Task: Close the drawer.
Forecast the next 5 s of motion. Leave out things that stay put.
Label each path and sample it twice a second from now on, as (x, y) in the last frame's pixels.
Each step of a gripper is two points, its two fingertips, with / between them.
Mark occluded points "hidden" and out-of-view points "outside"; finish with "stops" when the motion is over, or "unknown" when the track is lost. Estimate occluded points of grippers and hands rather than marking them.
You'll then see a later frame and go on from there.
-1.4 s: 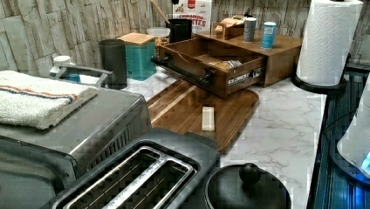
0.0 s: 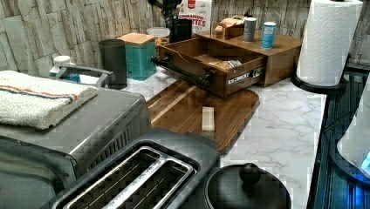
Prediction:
wooden drawer with black handle: (213, 65) (213, 65) (213, 65) (213, 65) (213, 65) (213, 65) (213, 65) (213, 65) (219, 63) (231, 59) (242, 56)
black robot gripper: (173, 38)/(171, 36) (167, 57)/(164, 56) (160, 62)/(158, 60) (156, 67)/(153, 65) (156, 74)/(153, 72) (159, 82)/(156, 80) (164, 89)/(161, 88) (167, 80)/(164, 79) (174, 69)/(172, 68) (188, 63)/(186, 62) (201, 60)/(199, 59)

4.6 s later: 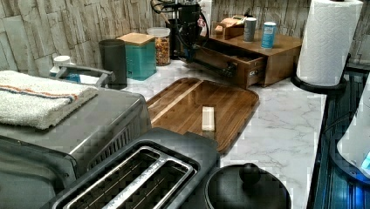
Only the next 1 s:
wooden drawer with black handle: (233, 58) (245, 55) (247, 54)
black robot gripper: (191, 62)/(188, 61) (204, 59)/(201, 58) (208, 58)/(206, 57)

